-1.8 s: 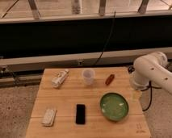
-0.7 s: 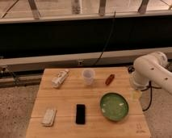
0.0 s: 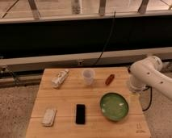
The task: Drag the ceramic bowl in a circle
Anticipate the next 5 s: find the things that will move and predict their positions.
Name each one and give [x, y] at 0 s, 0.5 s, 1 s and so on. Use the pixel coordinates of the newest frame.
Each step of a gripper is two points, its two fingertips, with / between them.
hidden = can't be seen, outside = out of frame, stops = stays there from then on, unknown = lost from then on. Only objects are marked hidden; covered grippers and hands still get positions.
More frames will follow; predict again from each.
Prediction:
green ceramic bowl: [114, 107] [114, 107] [114, 107] [114, 107] [114, 107] [114, 107] [114, 107] [114, 108] [113, 113] [116, 112] [115, 111]
robot's right gripper: [131, 102]/[125, 83] [128, 105]/[122, 86] [124, 107]/[118, 89] [122, 108]/[115, 91] [121, 108]/[115, 91] [121, 107]/[115, 91] [121, 108]/[115, 91] [120, 106]/[115, 92] [117, 101]/[115, 95] [112, 97]/[112, 96] [111, 96]/[110, 95]

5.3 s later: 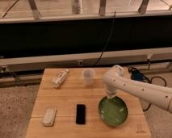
green ceramic bowl: [113, 111] [111, 111] [110, 111] [109, 111] [108, 111] [108, 111] stops
robot's right gripper: [108, 96]/[108, 94] [105, 96]/[105, 94] [103, 96]/[103, 94] stops

